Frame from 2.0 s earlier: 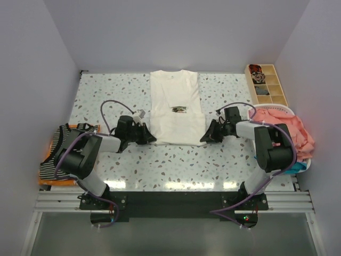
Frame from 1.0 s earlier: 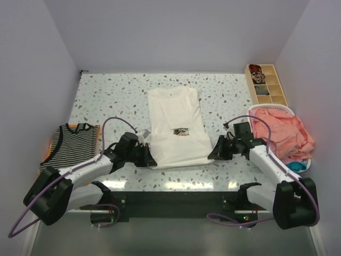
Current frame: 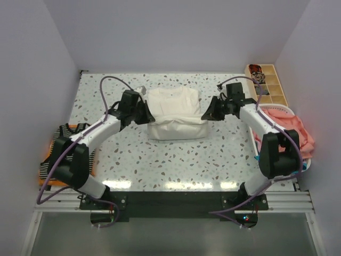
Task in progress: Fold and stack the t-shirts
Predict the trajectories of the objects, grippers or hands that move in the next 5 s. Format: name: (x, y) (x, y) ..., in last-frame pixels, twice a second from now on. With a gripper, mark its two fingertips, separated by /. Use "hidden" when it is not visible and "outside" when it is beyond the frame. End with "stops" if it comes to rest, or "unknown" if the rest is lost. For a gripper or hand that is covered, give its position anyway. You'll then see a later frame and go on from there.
white t-shirt: (176, 114) (176, 109) (176, 103) (176, 99) (176, 101) (176, 109) (177, 121) (178, 128) stops
robot's left gripper: (153, 120)/(154, 120) (156, 99)/(156, 99) (155, 91)/(156, 91) (137, 81)/(149, 78) (162, 84)/(170, 84) (163, 103)/(171, 103) (154, 130)/(164, 130) (154, 109)/(167, 110) (155, 107)/(168, 110) (161, 104)/(167, 105) (161, 100)/(161, 100)
robot's right gripper: (202, 118)/(203, 118) (196, 94)/(196, 94) (192, 84)/(197, 88) (196, 80)/(205, 83) (181, 79)/(190, 81) (179, 98)/(187, 100) (182, 131)/(191, 132) (194, 122)/(207, 122) (200, 125)/(212, 125) (203, 121)/(210, 121) (206, 116)/(208, 116)

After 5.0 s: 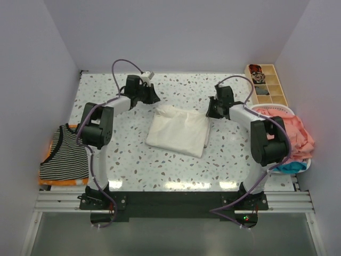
robot's left gripper: (159, 99)/(160, 99) (148, 107)/(158, 108) (156, 109)/(161, 109) (162, 100)/(162, 100) (163, 101)/(164, 101) (160, 98)/(163, 98) (149, 97)/(160, 96) (170, 111)/(179, 113) (162, 114)/(172, 115) (151, 122)/(163, 123) (152, 125)/(164, 126)
robot's right gripper: (207, 115)/(209, 115) (203, 108)/(211, 109) (202, 108)/(210, 109) (202, 114)/(207, 115) (201, 121)/(206, 122) (206, 121)/(211, 123) (207, 113)/(216, 115) (190, 127)/(198, 128) (199, 137)/(210, 138) (203, 133)/(215, 137) (192, 130)/(201, 134)

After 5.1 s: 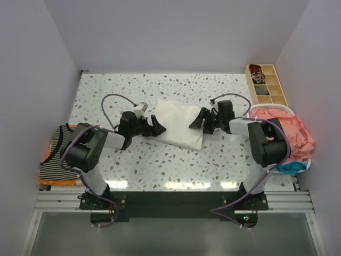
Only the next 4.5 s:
white t-shirt: (177, 124) (177, 126) (181, 126) (186, 125) (175, 106) (129, 88) (107, 87) (98, 86) stops
robot's left gripper: (154, 128)/(166, 130) (155, 138)/(167, 138) (154, 127)/(168, 127) (169, 126)/(169, 126) (158, 93)/(158, 93) (106, 84)/(106, 84) (84, 86)/(85, 86) (68, 80)/(85, 79) (71, 61)/(90, 59) (137, 84)/(154, 87)
robot's right gripper: (189, 127)/(197, 130) (193, 122)/(204, 125) (201, 118)/(213, 120) (202, 121)/(214, 123) (201, 126)/(213, 127) (200, 129)/(211, 131) (197, 131)/(208, 133) (193, 128)/(204, 130) (193, 129)/(203, 131) (199, 120)/(215, 121)

